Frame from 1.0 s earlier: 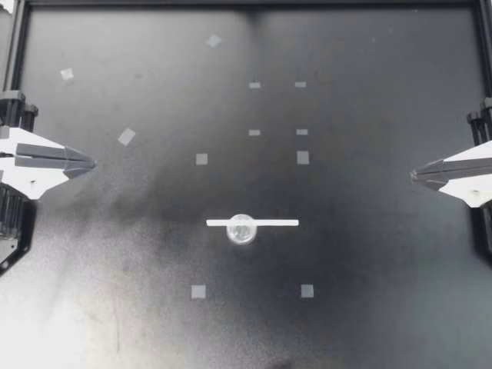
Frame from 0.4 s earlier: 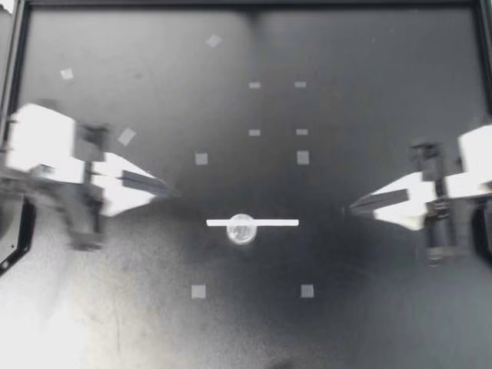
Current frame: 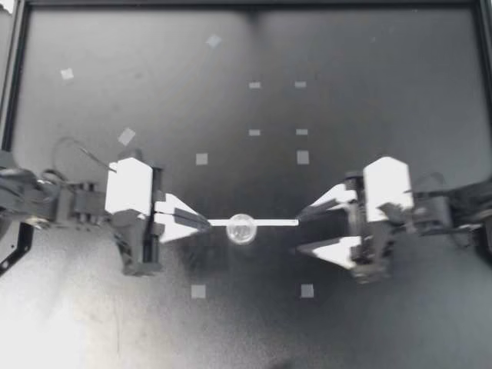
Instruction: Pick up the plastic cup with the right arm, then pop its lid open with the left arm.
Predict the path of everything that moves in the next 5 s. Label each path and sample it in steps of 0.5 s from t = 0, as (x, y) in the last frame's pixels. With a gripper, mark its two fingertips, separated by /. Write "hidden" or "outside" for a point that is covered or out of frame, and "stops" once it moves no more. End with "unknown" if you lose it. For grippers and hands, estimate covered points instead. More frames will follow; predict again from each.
clear plastic cup: (241, 229) (241, 229) (242, 229) (242, 229) (244, 230) (246, 231) (245, 230) (256, 229) (275, 228) (269, 228) (265, 228)
clear plastic lid: (241, 229) (241, 229) (241, 229) (241, 229) (240, 229) (239, 229) (237, 229) (249, 228) (273, 227) (285, 225) (297, 223)
robot's left gripper: (204, 224)/(204, 224) (220, 228)/(220, 228) (223, 229)/(223, 229) (224, 223)/(224, 223) (225, 224)/(225, 224) (228, 225)/(228, 225) (227, 225)/(227, 225) (212, 210)/(212, 210) (225, 225)/(218, 245) (230, 220)/(226, 226) (234, 227)/(226, 236)
robot's right gripper: (303, 254)/(301, 209) (269, 253)/(271, 212) (257, 250)/(260, 211) (257, 251)/(260, 211) (250, 251)/(254, 212) (253, 247)/(255, 217) (252, 243)/(253, 222) (266, 238)/(265, 217) (280, 243)/(276, 219) (261, 243)/(257, 220) (267, 238)/(265, 219)

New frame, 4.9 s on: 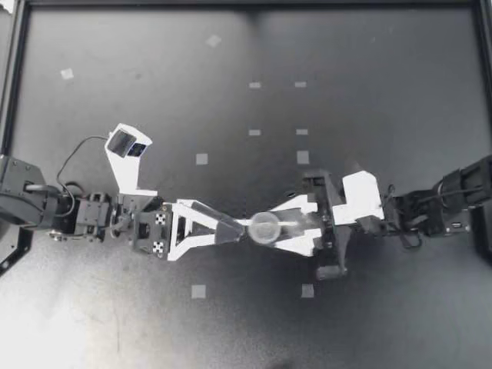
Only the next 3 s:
clear plastic lid: (294, 223) (319, 224) stops
robot's left gripper: (234, 225)/(227, 232) (230, 208)/(222, 246) (224, 200)/(219, 257) stops

